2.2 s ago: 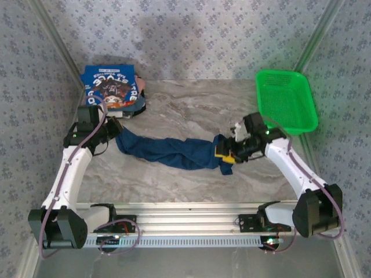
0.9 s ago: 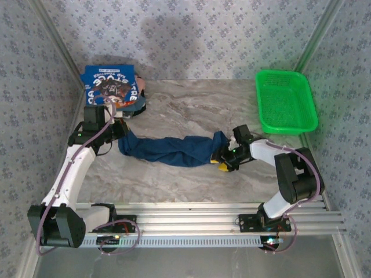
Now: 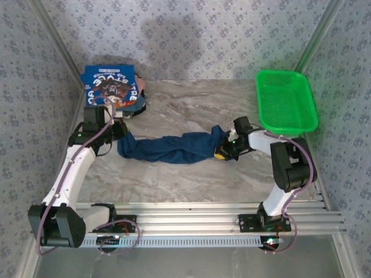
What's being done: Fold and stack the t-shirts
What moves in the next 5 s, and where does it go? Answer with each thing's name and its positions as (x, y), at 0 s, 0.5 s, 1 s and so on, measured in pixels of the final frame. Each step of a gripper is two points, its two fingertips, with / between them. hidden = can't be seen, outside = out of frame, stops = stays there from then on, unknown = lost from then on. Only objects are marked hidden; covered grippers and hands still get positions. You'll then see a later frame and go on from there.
robot's left gripper: (125, 128)/(125, 128) (123, 128)/(123, 128) (119, 111)/(119, 111) (120, 117)/(120, 117) (121, 125)/(121, 125) (123, 126)/(123, 126) (125, 126)/(125, 126) (125, 126)/(125, 126) (125, 130)/(125, 130) stops
robot's right gripper: (215, 155)/(215, 155) (216, 148)/(216, 148) (217, 129)/(217, 130) (212, 149)/(212, 149) (214, 170)/(214, 170) (211, 160)/(216, 163) (216, 171)/(223, 177) (214, 168)/(220, 174) (210, 166)/(217, 170) (211, 169)/(221, 171) (212, 171)/(223, 172)

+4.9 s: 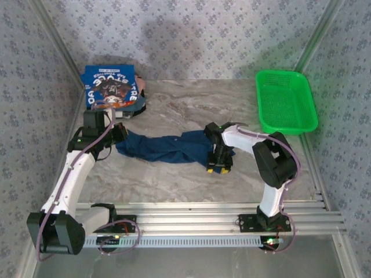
dark blue t-shirt: (178, 148) (178, 148) (177, 125) (177, 102) (171, 89) (157, 93) (157, 110) (181, 130) (192, 135) (166, 107) (168, 97)
robot's left gripper: (125, 131)/(125, 131) (125, 131)/(125, 131) (119, 128)/(119, 128) (84, 62)/(84, 62) (64, 11)/(64, 11) (49, 5)/(49, 5) (34, 13)/(34, 13) (113, 75)/(113, 75) (135, 81)/(135, 81) (90, 47)/(90, 47) (49, 34)/(49, 34)
robot's right gripper: (212, 171)/(222, 172) (216, 171)/(222, 171) (224, 162)/(225, 162) (257, 94)/(258, 94) (271, 60)/(271, 60) (268, 67)/(268, 68) (265, 86)/(265, 86) (248, 110)/(248, 110) (251, 113)/(251, 114) (252, 88)/(252, 88) (258, 70)/(258, 70)

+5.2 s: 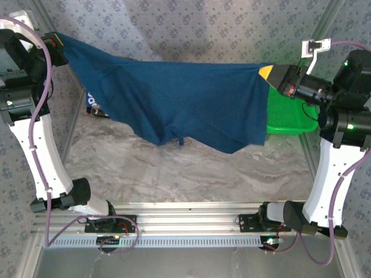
dark blue t-shirt: (174, 98) (173, 108) (127, 106) (178, 131) (175, 125) (169, 117) (153, 116) (157, 128) (174, 132) (187, 134) (188, 136)
robot's left gripper: (52, 38)/(52, 38) (42, 33)/(42, 33) (16, 13)/(16, 13) (75, 62)/(75, 62) (100, 73)/(100, 73) (91, 64)/(91, 64) (37, 34)/(37, 34) (25, 40)/(25, 40) (85, 56)/(85, 56) (126, 80)/(126, 80) (133, 76)/(133, 76)
robot's right gripper: (262, 71)/(262, 71) (252, 82)/(252, 82) (240, 110)/(240, 110) (242, 116)/(242, 116) (250, 125)/(251, 125) (252, 109)/(253, 109) (263, 96)/(263, 96) (267, 89)/(267, 89) (256, 85)/(256, 85) (247, 105)/(247, 105) (250, 105)/(251, 105)

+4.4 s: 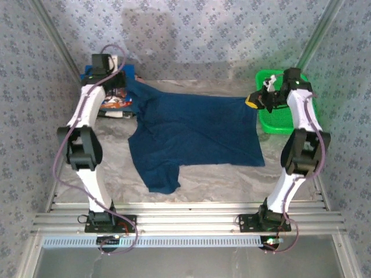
dark blue t-shirt: (187, 133) (188, 136) (189, 139) (189, 142) stops
robot's left gripper: (122, 79)/(122, 79) (134, 76)/(134, 76) (129, 85)/(129, 85) (131, 120)/(131, 120) (136, 127)/(136, 127) (137, 141)/(137, 141) (144, 142)/(144, 142) (147, 150)/(147, 150) (147, 154)/(150, 148) (133, 125)/(139, 115) (140, 123)/(145, 115)
robot's right gripper: (246, 102)/(247, 102) (250, 105)/(250, 106) (254, 103)/(254, 103) (253, 117)/(253, 117) (253, 122)/(254, 122) (254, 123)/(254, 123) (253, 124)/(254, 124) (253, 124)/(254, 124) (252, 125)/(254, 125) (241, 112)/(253, 115) (224, 134)/(235, 136)

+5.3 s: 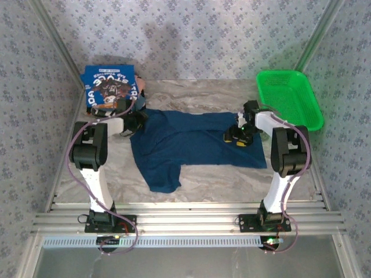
dark blue t-shirt: (190, 143) (194, 147) (199, 150) stops
robot's left gripper: (143, 123)/(146, 118) (134, 127)/(135, 126) (134, 128)/(139, 123) (156, 136)/(167, 135) (164, 141)/(171, 144) (165, 141)/(167, 141) (163, 134)/(164, 134) (162, 128)/(163, 128) (151, 126)/(157, 126) (154, 123)/(164, 126) (153, 145)/(160, 139)
robot's right gripper: (226, 140)/(237, 144) (235, 149)/(245, 151) (232, 151)/(245, 153) (215, 135)/(229, 139) (214, 130)/(229, 132) (214, 132)/(229, 136) (214, 133)/(229, 136) (213, 135)/(227, 138) (211, 137)/(225, 141) stops

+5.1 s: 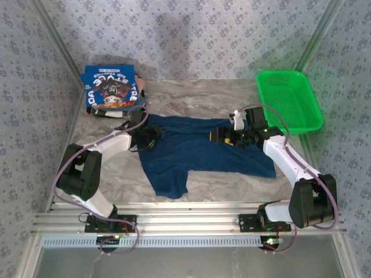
robot's left gripper: (154, 142)/(161, 135) (158, 139)/(163, 132) (159, 142)/(164, 135) (160, 138)/(164, 132) (163, 133)/(163, 133) (162, 132)/(162, 132) (175, 139)/(175, 139) (172, 152)/(177, 143) (150, 155)/(154, 149) (156, 149)/(159, 144) (159, 147)/(161, 144)
robot's right gripper: (211, 138)/(225, 141) (212, 138)/(227, 141) (213, 137)/(228, 141) (213, 138)/(228, 141) (214, 138)/(228, 142) (214, 138)/(228, 142) (214, 137)/(228, 141) (207, 140)/(222, 143) (181, 140)/(195, 144) (175, 140)/(186, 146) (174, 141)/(182, 146)

